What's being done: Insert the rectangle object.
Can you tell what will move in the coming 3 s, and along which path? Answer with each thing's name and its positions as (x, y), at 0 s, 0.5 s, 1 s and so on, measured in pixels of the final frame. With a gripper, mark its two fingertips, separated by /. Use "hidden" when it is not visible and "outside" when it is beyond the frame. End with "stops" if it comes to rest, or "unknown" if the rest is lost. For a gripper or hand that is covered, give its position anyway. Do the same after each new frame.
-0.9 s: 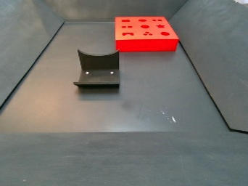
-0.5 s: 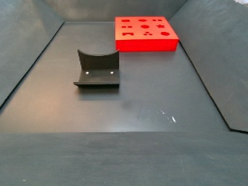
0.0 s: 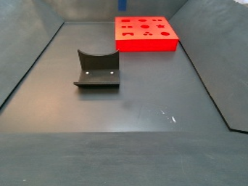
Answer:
blue rectangular peg: (122, 5) (123, 7) (125, 8) (127, 9) (126, 10) (124, 11) (122, 11)
robot gripper: outside outside outside outside (120, 4)/(130, 4) (119, 7)/(129, 7) (118, 11)/(128, 12)

